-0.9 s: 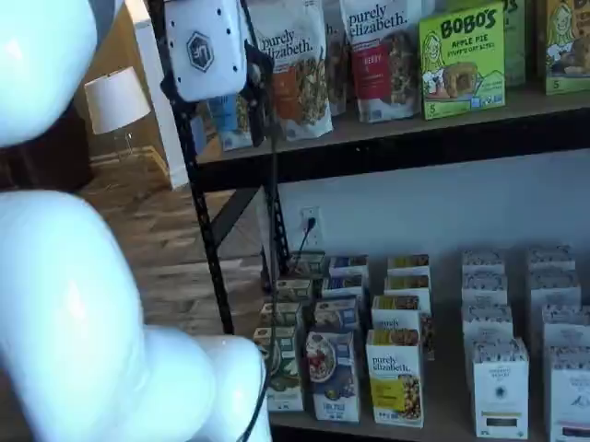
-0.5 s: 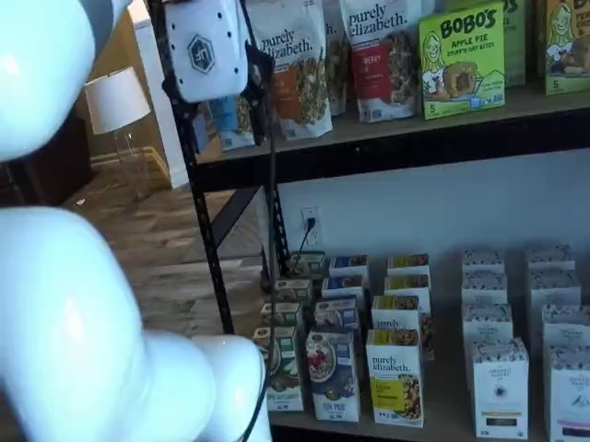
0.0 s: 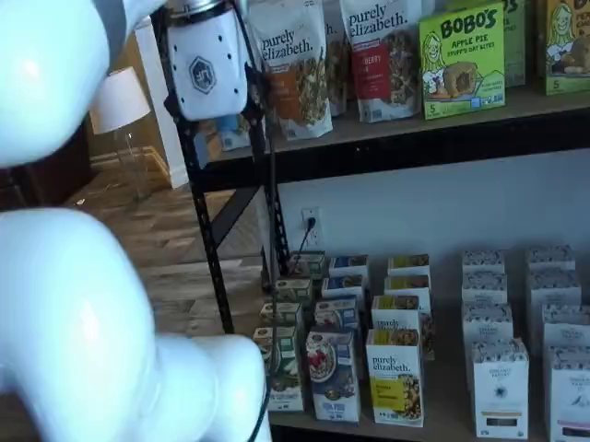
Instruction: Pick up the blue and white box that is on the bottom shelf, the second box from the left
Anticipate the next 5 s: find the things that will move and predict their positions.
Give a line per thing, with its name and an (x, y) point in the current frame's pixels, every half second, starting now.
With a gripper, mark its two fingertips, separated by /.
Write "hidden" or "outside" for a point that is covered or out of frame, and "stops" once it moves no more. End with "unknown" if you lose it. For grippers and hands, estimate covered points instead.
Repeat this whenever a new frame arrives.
gripper: (205, 159)/(257, 153) (215, 195)/(264, 192) (240, 242)/(286, 243) (260, 291)/(304, 293) (261, 318)/(304, 322) (261, 341)/(302, 345) (264, 360)/(304, 364) (271, 373)/(309, 374) (270, 372)/(307, 374) (274, 370)/(309, 371) (278, 366)/(312, 367)

